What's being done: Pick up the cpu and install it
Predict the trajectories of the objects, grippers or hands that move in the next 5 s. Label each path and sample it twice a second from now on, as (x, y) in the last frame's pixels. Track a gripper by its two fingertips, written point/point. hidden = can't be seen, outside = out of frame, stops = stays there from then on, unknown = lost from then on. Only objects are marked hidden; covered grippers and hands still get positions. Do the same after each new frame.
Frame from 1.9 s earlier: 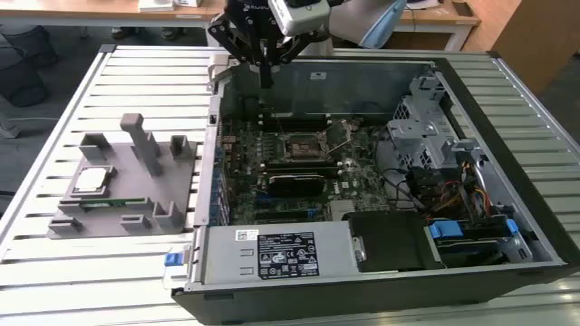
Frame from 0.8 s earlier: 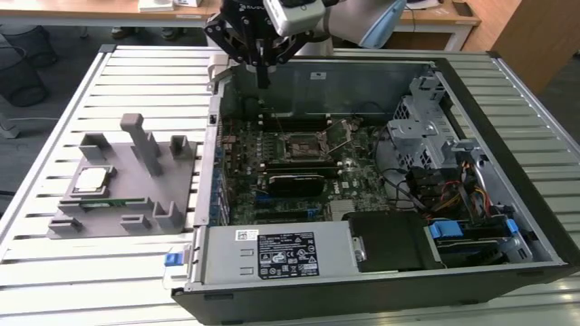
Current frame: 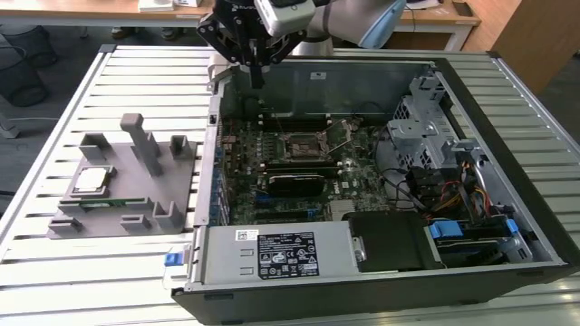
gripper: (259, 89)/(258, 89) (255, 89)/(255, 89) (252, 89)/(251, 89) (249, 89)/(248, 89) (246, 89)/(245, 89) (242, 89)/(242, 89) (239, 89)/(238, 89) (236, 89)/(235, 89) (232, 89)/(232, 89) (229, 90)/(229, 90) (226, 90)/(225, 90)

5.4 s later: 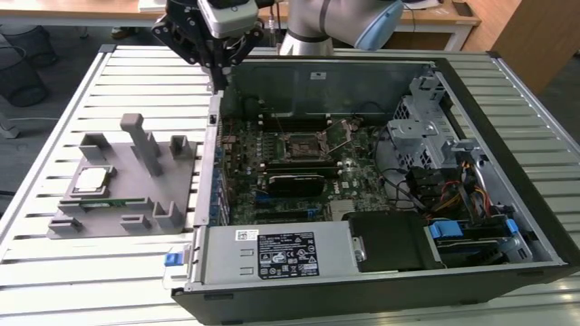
gripper: (223, 90)/(223, 90) (220, 90)/(219, 90) (217, 90)/(216, 90) (213, 90)/(213, 90) (210, 90)/(210, 90) (207, 90)/(206, 90) (203, 91)/(202, 91) (198, 91)/(198, 91) (192, 92)/(191, 92) (186, 93)/(186, 93) (184, 96)/(184, 96)

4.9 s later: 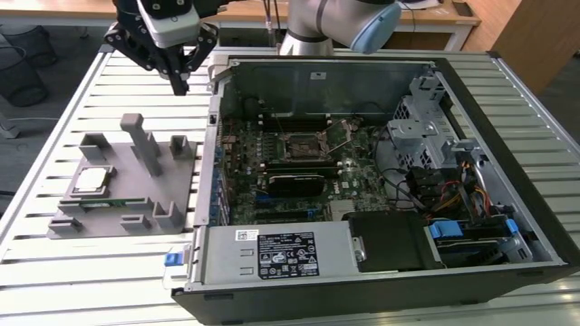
gripper: (185, 96)/(184, 96) (182, 98)/(182, 98) (171, 98)/(171, 98) (162, 99)/(161, 99) (156, 99)/(155, 99) (152, 99)/(151, 99) (148, 99)/(148, 99) (144, 99)/(144, 99) (140, 99)/(139, 99) (133, 99)/(132, 99) (126, 100)/(126, 100)

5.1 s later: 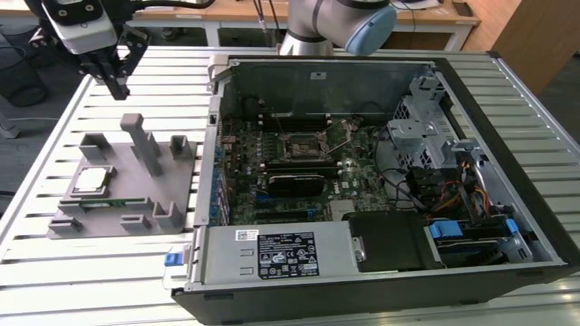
gripper: (125, 100)/(124, 100) (118, 100)/(117, 100) (111, 100)/(111, 100) (105, 100)/(104, 100) (98, 100)/(98, 100) (90, 100)/(89, 100) (81, 100)/(81, 100) (72, 101)/(71, 101) (61, 101)/(61, 101) (51, 101)/(51, 101) (44, 101)/(44, 101)

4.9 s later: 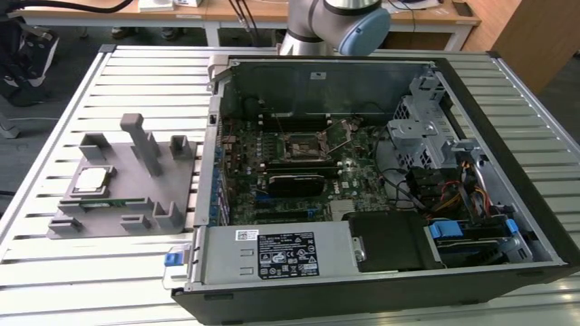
gripper: (46, 101)/(45, 101) (40, 101)/(39, 101) (35, 101)/(35, 101) (36, 103)/(35, 103) (36, 105)/(36, 105) (38, 109)/(38, 109) (40, 113)/(40, 113) (43, 118)/(43, 118) (46, 122)/(46, 122) (51, 125)/(46, 125) (61, 129)/(38, 129)

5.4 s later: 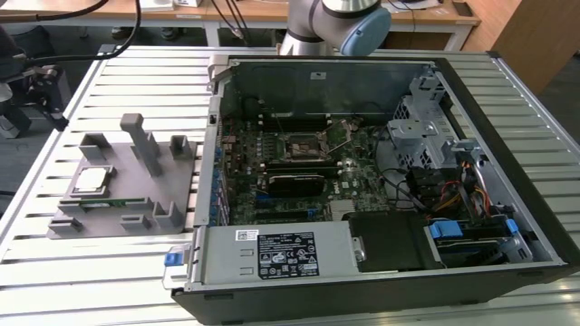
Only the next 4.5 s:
gripper: (65, 131)/(34, 131) (69, 134)/(33, 134) (70, 135)/(35, 136) (71, 137)/(36, 138) (73, 140)/(37, 141) (75, 143)/(40, 144) (77, 146)/(43, 147) (79, 149)/(45, 150) stops

